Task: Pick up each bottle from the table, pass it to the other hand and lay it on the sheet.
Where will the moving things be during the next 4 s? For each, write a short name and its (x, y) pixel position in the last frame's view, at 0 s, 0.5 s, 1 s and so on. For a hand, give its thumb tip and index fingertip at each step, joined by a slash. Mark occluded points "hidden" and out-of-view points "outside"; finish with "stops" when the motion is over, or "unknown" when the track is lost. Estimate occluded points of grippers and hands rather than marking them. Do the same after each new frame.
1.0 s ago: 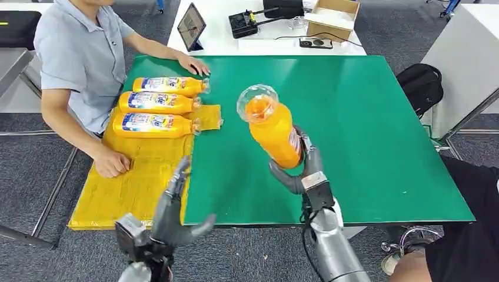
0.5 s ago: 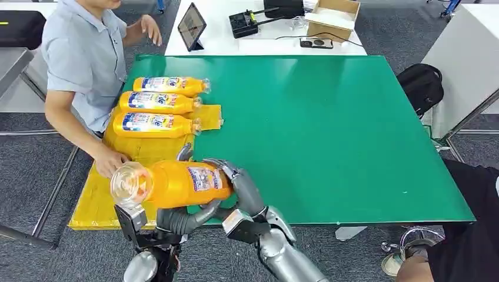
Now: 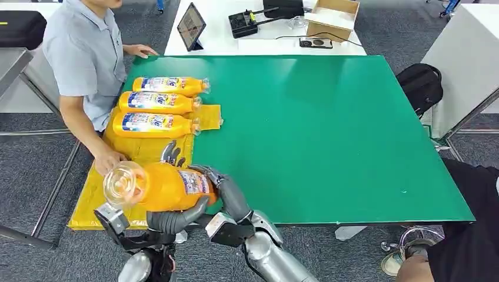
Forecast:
orange juice bottle: (162, 187) (157, 187) (156, 184) (159, 173) (162, 163) (167, 159) (175, 164) stops
left robot hand: (207, 198)/(173, 142) (196, 200)/(168, 157) (188, 197)/(168, 163) (185, 186)/(175, 155) (183, 176)/(182, 147) (184, 173)/(188, 142) (192, 181)/(195, 140) (195, 146)/(172, 102) (164, 157)/(128, 117)
right robot hand: (191, 215)/(189, 166) (189, 223)/(178, 168) (190, 226)/(180, 168) (195, 224)/(201, 163) (201, 221)/(223, 158) (205, 219)/(235, 156) (206, 217)/(235, 157) (207, 214)/(239, 157) (234, 198)/(292, 148)
human hand on the left: (126, 158)/(118, 171) (120, 156)/(110, 171) (113, 156)/(102, 172) (107, 159)/(95, 174) (102, 163)/(88, 176) (98, 165)/(85, 178) (99, 165)/(86, 178) (84, 121)/(74, 135) (176, 42)/(182, 37)
second person's hand: outside outside outside outside outside (483, 211)/(469, 217) (496, 168)/(494, 162) outside outside

